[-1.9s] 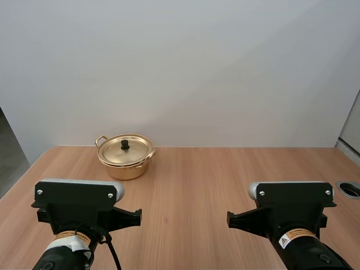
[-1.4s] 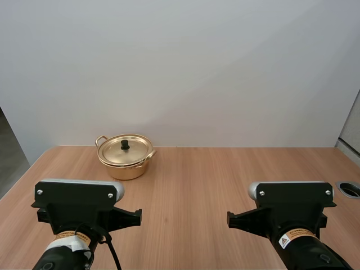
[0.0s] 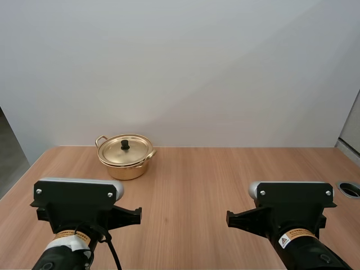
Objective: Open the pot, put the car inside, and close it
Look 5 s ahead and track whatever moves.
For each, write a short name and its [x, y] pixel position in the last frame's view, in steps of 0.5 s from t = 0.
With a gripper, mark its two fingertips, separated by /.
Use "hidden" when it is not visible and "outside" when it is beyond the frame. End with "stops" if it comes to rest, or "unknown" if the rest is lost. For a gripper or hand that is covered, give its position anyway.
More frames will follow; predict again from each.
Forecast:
gold pot lid with black knob: [125, 150] [125, 150] [125, 150] [125, 150] [125, 150] [125, 150] [125, 149] [125, 137] [110, 104] [98, 85] [92, 90]
robot's left gripper: [106, 187]/[106, 187] [93, 132]/[93, 132] [73, 86]/[73, 86] [83, 78]/[83, 78] [102, 117]/[129, 125] [118, 139]/[140, 144] [125, 143]/[136, 146] [125, 131]/[134, 133] [110, 86]/[121, 89] [92, 75]/[105, 79] [88, 81]/[102, 86]
robot's right gripper: [258, 200]/[258, 200] [265, 172]/[265, 172] [271, 109]/[271, 109] [265, 97]/[265, 97] [268, 159]/[296, 149] [306, 178]/[337, 161] [310, 178]/[342, 162] [305, 180]/[339, 167] [276, 204]/[307, 198] [269, 219]/[298, 215] [268, 220]/[281, 219]

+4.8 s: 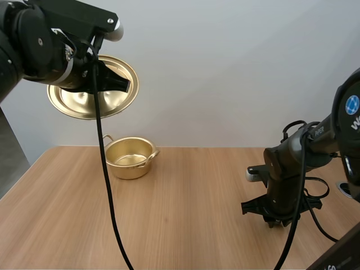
gold pot lid with black knob: [93, 87] [92, 94] [43, 53] [4, 20] hidden hidden hidden [0, 7] [52, 65] [108, 126] [125, 139]
small gray toy car: [276, 213] [273, 201] [236, 158] [193, 124] [142, 126] [130, 142] [129, 157] [128, 160] stops
robot's left gripper: [88, 75]/[102, 79] [87, 81]/[101, 86] [51, 37]/[71, 43] outside outside outside outside outside [60, 66]/[77, 71] [105, 117]/[115, 119] [122, 133]/[131, 134]
robot's right gripper: [269, 224]/[283, 223] [268, 212]/[281, 210] [254, 162]/[266, 159] [190, 138]/[200, 132] [146, 136]/[154, 131] [132, 155]/[140, 151] [127, 159]/[140, 151] [135, 129]/[143, 124] [199, 81]/[199, 81] [252, 8]/[252, 8] outside

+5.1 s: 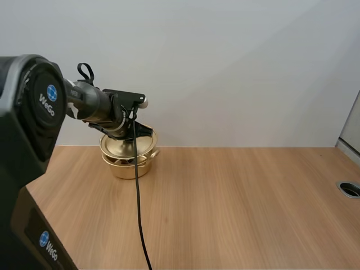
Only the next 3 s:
gold pot lid with black knob: [128, 142] [129, 150] stops
robot's left gripper: [125, 135]/[134, 136] [128, 146]/[136, 148] [122, 142]/[142, 149] [121, 106]/[124, 107] [101, 57]/[101, 57] [94, 91]/[94, 91] [88, 121]/[88, 121]
robot's right gripper: outside outside outside outside [339, 26]/[339, 26] [268, 86]/[268, 86] [269, 143]/[269, 143]

